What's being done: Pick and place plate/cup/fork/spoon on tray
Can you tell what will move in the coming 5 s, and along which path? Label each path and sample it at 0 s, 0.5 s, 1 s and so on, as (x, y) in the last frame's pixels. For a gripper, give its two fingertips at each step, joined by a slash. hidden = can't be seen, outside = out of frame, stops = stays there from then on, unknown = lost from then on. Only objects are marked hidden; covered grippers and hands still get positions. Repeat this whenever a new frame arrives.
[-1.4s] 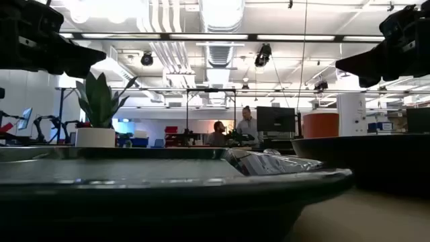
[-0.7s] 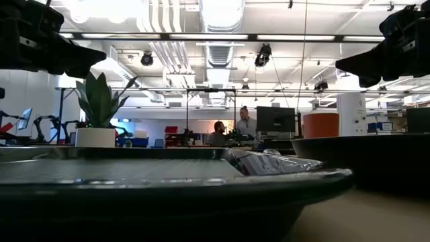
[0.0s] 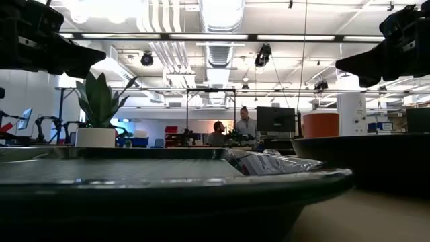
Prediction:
dark green tray: (148, 187) (148, 187) (148, 187) (148, 187) (148, 187) (148, 187) (148, 187) (148, 187) (148, 187) (148, 187) (172, 190)
robot's left gripper: (103, 58)/(103, 58) (103, 59)/(103, 59) (103, 59)/(103, 59) (103, 58)/(103, 58) (103, 58)/(103, 58) (103, 36)/(103, 36) (107, 14)/(106, 12) (119, 26)/(118, 12) (93, 87)/(96, 78) (29, 137)/(36, 136) (23, 146)/(32, 148)
robot's right gripper: (327, 96)/(327, 96) (327, 96)/(327, 96) (326, 75)/(326, 75) (331, 15)/(331, 15) outside outside outside outside outside outside outside

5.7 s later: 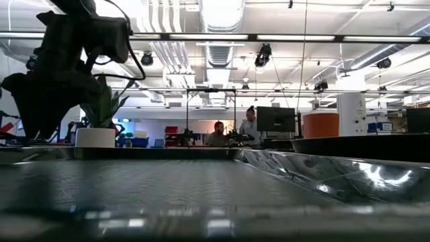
dark green tray: (188, 192) (188, 84) (191, 192) (198, 194) (200, 194) (150, 180) (87, 163) (88, 163) (88, 162) (89, 162) (91, 159)
black plate: (383, 163) (383, 163) (383, 163) (386, 162) (392, 160) stops
robot's left gripper: (32, 138)/(46, 138) (34, 154)/(48, 155) (31, 148)/(46, 148) (40, 163)/(56, 162) (53, 163)/(58, 162) (59, 125)/(62, 125) (52, 121)/(53, 121) (54, 119)/(56, 118) (54, 118)/(55, 118) (59, 117)/(60, 116) (60, 117)/(62, 116)
robot's right gripper: outside outside outside outside outside outside (300, 25)/(300, 25) (246, 105)/(246, 105) (210, 136)/(211, 140) (198, 152)/(199, 158) (196, 153)/(196, 153)

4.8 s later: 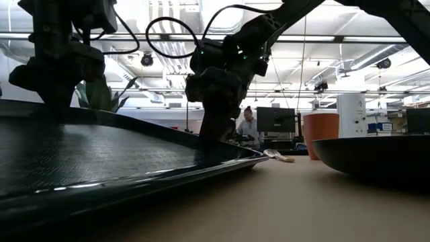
dark green tray: (89, 162) (93, 155) (97, 151) (108, 154) (126, 152) (138, 146) (136, 142) (133, 146) (132, 156) (131, 165) (132, 168)
robot's left gripper: (60, 116)/(62, 116) (63, 117)/(65, 116) (80, 113)/(82, 112) (88, 114)/(91, 113) (118, 124)/(120, 123) (139, 121)/(140, 120) (143, 117)/(145, 116) (141, 119)/(143, 118) (139, 122)/(140, 121) (133, 137)/(135, 136) (122, 131)/(127, 129)
robot's right gripper: (196, 152)/(196, 155) (202, 149)/(202, 149) (213, 137)/(213, 137) (215, 157)/(216, 157) (239, 164)/(240, 164) (255, 141)/(257, 142) (253, 150)/(254, 151) (245, 138)/(256, 145) (249, 98)/(257, 104) (249, 78)/(256, 84) (258, 80)/(264, 85)

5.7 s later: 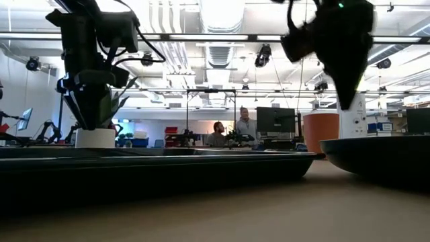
dark green tray: (133, 173) (133, 173) (133, 173) (133, 173) (133, 173) (133, 173) (127, 172) (119, 170) (114, 169) stops
black plate: (398, 160) (398, 160) (398, 160) (398, 160) (398, 160) (398, 160) (381, 163) (321, 142) (223, 93) (151, 78) (115, 112)
robot's left gripper: (87, 128)/(92, 128) (91, 127)/(97, 127) (94, 126)/(102, 125) (100, 126)/(107, 124) (100, 126)/(107, 124) (100, 126)/(107, 124) (100, 126)/(108, 124) (100, 126)/(108, 124) (104, 111)/(112, 109) (97, 76)/(105, 71) (89, 79)/(97, 75)
robot's right gripper: (332, 130)/(332, 132) (329, 139)/(325, 144) (347, 148)/(337, 153) (331, 150)/(323, 153) (336, 161)/(326, 165) (332, 171)/(322, 177) (335, 176)/(334, 176) (295, 103)/(295, 103) (237, 113)/(237, 113) (156, 110)/(156, 110) (116, 132)/(116, 133)

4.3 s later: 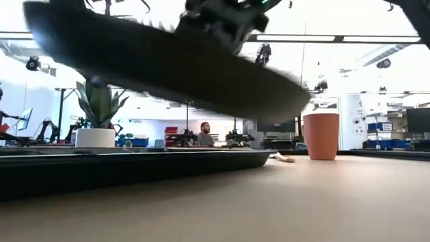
dark green tray: (111, 169) (111, 169) (111, 169) (111, 169) (111, 169) (111, 169) (111, 169) (111, 169) (113, 178) (116, 185) (121, 183)
black plate: (165, 64) (129, 98) (94, 132) (86, 144) (86, 145) (86, 145) (86, 145) (87, 145) (98, 146) (109, 144) (115, 138)
robot's left gripper: (99, 85)/(107, 81) (93, 77)/(100, 73) stops
robot's right gripper: (185, 105)/(185, 105) (119, 117)/(119, 117) (122, 136)/(123, 136) (126, 125)/(128, 128) (182, 128)/(184, 130) (187, 142)/(189, 145) (191, 155)/(195, 158) (185, 159)/(189, 164) (188, 164)/(188, 165) (193, 150)/(194, 151) (199, 154)/(200, 154)

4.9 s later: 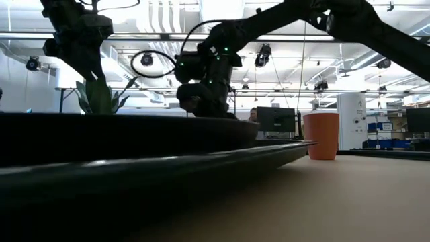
dark green tray: (121, 185) (124, 176) (127, 167) (130, 147) (153, 104) (187, 71) (197, 74) (210, 81) (215, 166) (215, 192) (215, 188)
black plate: (116, 138) (111, 135) (106, 132) (109, 111) hidden hidden hidden hidden (84, 146) (82, 142) (88, 141)
robot's left gripper: (92, 79)/(100, 76) (92, 80)/(100, 76) (81, 87)/(89, 84) (71, 97)/(78, 95) (72, 93)/(79, 90) (77, 96)/(84, 93) stops
robot's right gripper: (200, 154)/(201, 154) (205, 152)/(205, 152) (212, 150)/(213, 150) (231, 142)/(232, 142) (266, 133)/(267, 132) (306, 128)/(308, 128) (343, 140)/(347, 141) (371, 186)/(374, 186) (363, 224)/(366, 224) (350, 223)/(353, 223) (345, 219)/(348, 219)

